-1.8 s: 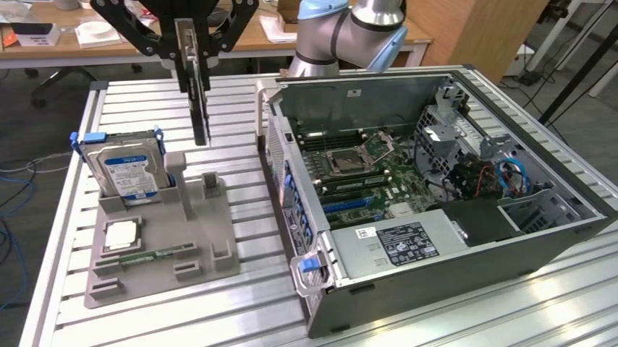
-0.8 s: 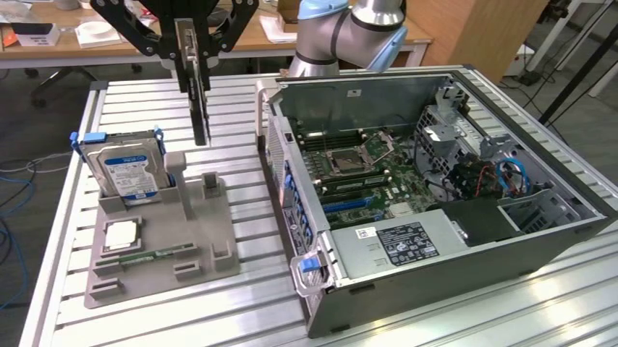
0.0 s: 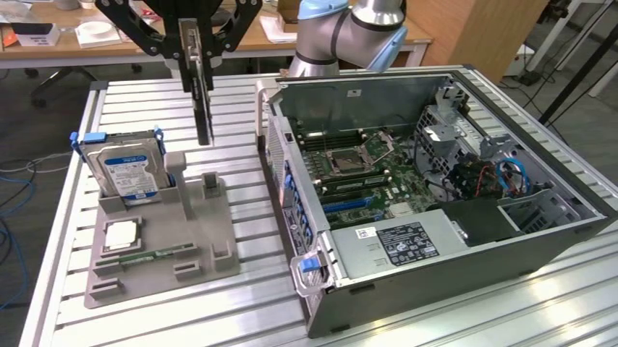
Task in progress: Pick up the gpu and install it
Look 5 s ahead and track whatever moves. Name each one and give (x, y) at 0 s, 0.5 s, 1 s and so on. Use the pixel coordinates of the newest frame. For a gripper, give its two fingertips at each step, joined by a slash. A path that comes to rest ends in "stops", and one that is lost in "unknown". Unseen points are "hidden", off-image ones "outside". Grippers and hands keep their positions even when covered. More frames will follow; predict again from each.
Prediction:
black graphics card: (200, 85) (204, 84) (208, 84) (212, 84) (219, 84) (225, 83) (231, 83) (235, 82) (239, 82) (244, 82) (250, 82)
gripper: (212, 105)/(195, 106) (216, 105)/(199, 105) (220, 105)/(202, 105) (224, 105)/(207, 105) (230, 104)/(213, 105) (236, 104)/(219, 105) (242, 104)/(225, 105) (247, 104)/(231, 104) (252, 104)/(236, 104) (257, 104)/(241, 104) (262, 103)/(246, 104)

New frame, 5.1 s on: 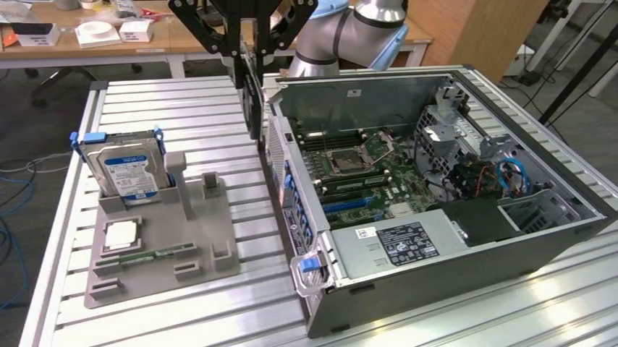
black graphics card: (251, 82) (255, 81) (260, 81) (264, 81) (269, 81) (273, 81) (278, 81) (282, 80) (287, 80) (291, 80) (295, 80)
gripper: (263, 103)/(247, 104) (268, 103)/(252, 104) (272, 103)/(256, 104) (277, 103)/(261, 103) (281, 103)/(266, 103) (286, 103)/(270, 103) (290, 103)/(275, 103) (294, 102)/(279, 103) (298, 102)/(283, 103) (302, 102)/(287, 103) (306, 102)/(292, 103)

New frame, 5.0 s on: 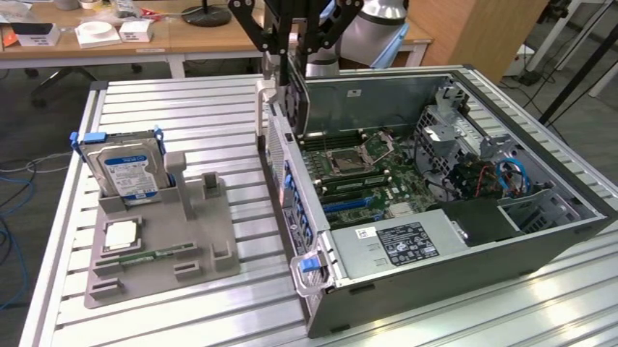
black graphics card: (295, 80) (300, 80) (304, 80) (308, 79) (312, 79) (316, 79) (317, 79) (318, 79) (320, 79) (323, 79) (326, 78)
gripper: (306, 102)/(292, 103) (312, 102)/(297, 102) (316, 102)/(302, 102) (320, 102)/(306, 102) (324, 102)/(309, 102) (327, 101)/(313, 102) (328, 101)/(313, 102) (328, 101)/(314, 102) (330, 101)/(316, 102) (334, 101)/(320, 102) (337, 101)/(324, 102)

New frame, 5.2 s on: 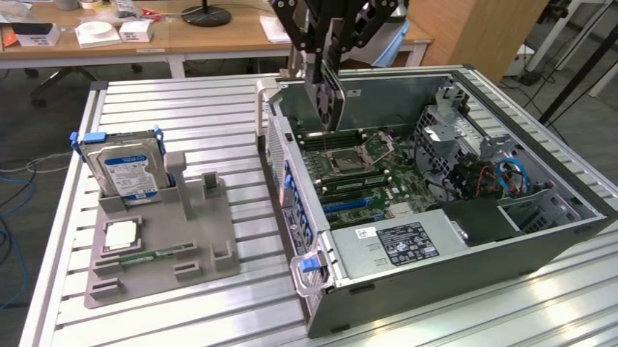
black graphics card: (327, 78) (331, 78) (334, 78) (337, 77) (340, 77) (344, 77) (347, 77) (350, 77) (353, 76) (356, 76) (359, 76)
gripper: (339, 101)/(325, 101) (343, 101)/(330, 101) (347, 101)/(333, 101) (350, 101)/(337, 101) (354, 101)/(341, 101) (358, 101)/(345, 101) (362, 100)/(349, 101) (366, 100)/(353, 101) (369, 100)/(356, 101) (372, 100)/(360, 101) (375, 100)/(363, 100)

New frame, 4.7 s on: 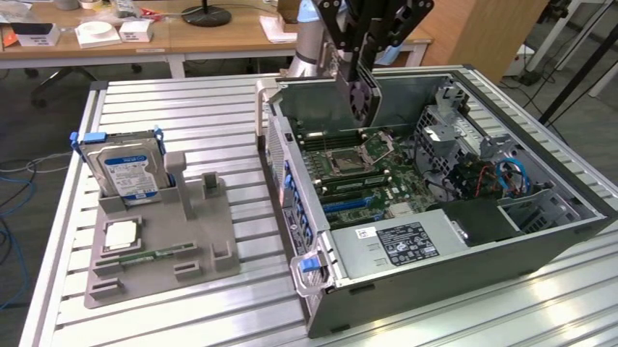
black graphics card: (357, 76) (360, 76) (362, 76) (365, 76) (368, 75) (371, 75) (374, 75) (377, 75) (379, 75) stops
gripper: (374, 100)/(361, 101) (377, 100)/(364, 100) (380, 100)/(367, 100) (383, 100)/(370, 100) (386, 100)/(374, 100) (390, 100)/(377, 100) (393, 100)/(381, 100) (396, 99)/(384, 100) (399, 99)/(387, 100) (401, 99)/(390, 100) (404, 99)/(392, 100)

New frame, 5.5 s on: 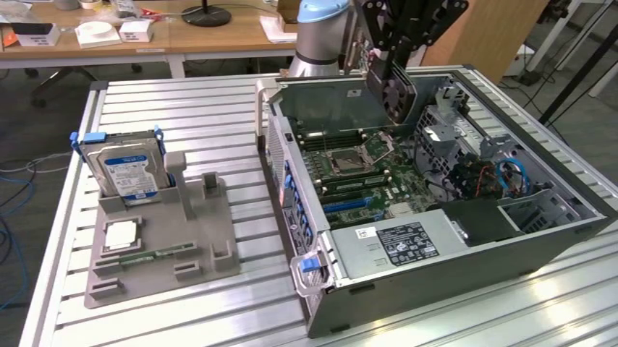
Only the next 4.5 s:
black graphics card: (386, 74) (389, 74) (391, 74) (394, 74) (396, 74) (399, 74) (401, 74) stops
gripper: (407, 99)/(395, 100) (410, 99)/(398, 99) (413, 99)/(401, 99) (416, 99)/(404, 99) (419, 99)/(407, 99) (422, 99)/(411, 99) (425, 99)/(414, 99) stops

